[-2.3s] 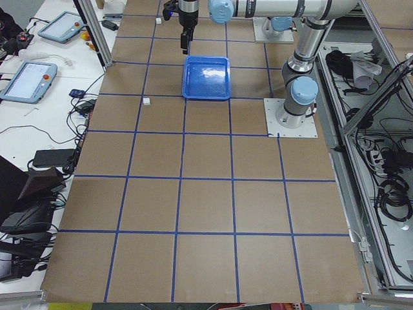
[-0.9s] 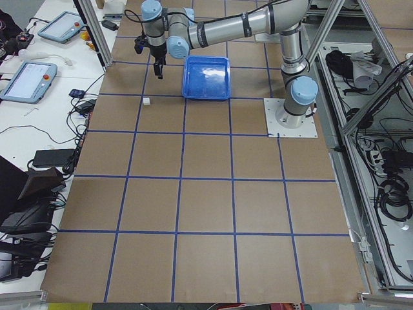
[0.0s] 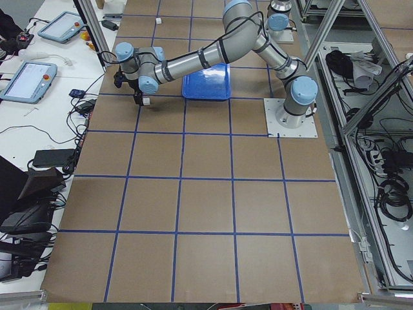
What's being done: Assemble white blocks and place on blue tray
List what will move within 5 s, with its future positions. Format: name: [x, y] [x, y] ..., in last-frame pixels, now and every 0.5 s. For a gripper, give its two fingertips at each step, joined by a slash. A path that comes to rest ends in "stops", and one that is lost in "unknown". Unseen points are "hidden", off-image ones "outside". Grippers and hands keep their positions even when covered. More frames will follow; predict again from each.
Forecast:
small white block: [146, 101] [146, 101] [146, 101] [158, 89] [177, 79] [199, 74] [206, 76] [209, 78] stops
robot's left gripper: [142, 105]/[144, 92] [146, 108]/[146, 96] [147, 104]/[147, 99] [159, 91]/[159, 86] [186, 78]/[186, 74] [199, 76]/[199, 71] [207, 78]/[207, 74] [209, 81]/[209, 77] [210, 83]/[209, 74] [202, 76]/[201, 65] [205, 77]/[204, 66]
robot's right gripper: outside outside outside outside [166, 1]/outside [162, 9]/[150, 6] [163, 15]/[150, 13] [163, 18]/[151, 17] [164, 20]/[152, 19] [163, 21]/[153, 20] [161, 22]/[156, 22]

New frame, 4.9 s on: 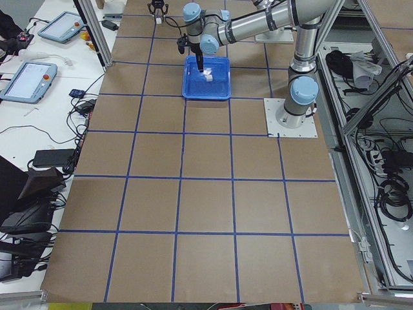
small white block: [158, 21] [161, 22] [164, 23] [167, 25] hidden hidden hidden hidden hidden hidden hidden
robot's left gripper: [203, 74]/[203, 63] [208, 81]/[206, 70] [210, 84]/[208, 75] [209, 83]/[208, 81] stops
robot's right gripper: [161, 22]/[155, 22] [161, 20]/[156, 20] [163, 18]/[158, 18] [172, 28]/[166, 28] [186, 41]/[180, 41] [198, 54]/[193, 53] [206, 61]/[201, 61] [207, 67]/[202, 66] [209, 72]/[203, 71] [209, 74]/[204, 73] [211, 75]/[205, 75]

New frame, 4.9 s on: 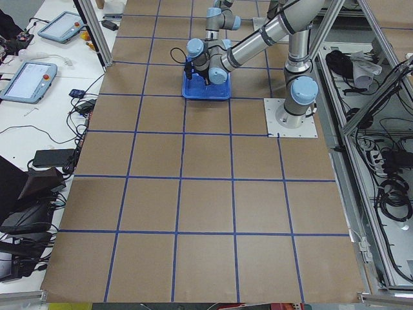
robot's left gripper: [209, 83]/[209, 83] [209, 83]/[209, 83] [209, 83]/[209, 83] [208, 83]/[208, 83] [209, 82]/[209, 82] [209, 82]/[209, 81] [203, 79]/[203, 79] [197, 78]/[197, 78] [196, 65]/[196, 65] [198, 54]/[199, 47] [192, 51]/[193, 38]
robot's right gripper: [211, 75]/[205, 74] [211, 75]/[206, 75] [214, 75]/[204, 74] [215, 73]/[202, 72] [214, 70]/[200, 68] [209, 66]/[196, 63] [206, 54]/[195, 51] [201, 28]/[194, 24] [204, 14]/[199, 7] [204, 3]/outside outside

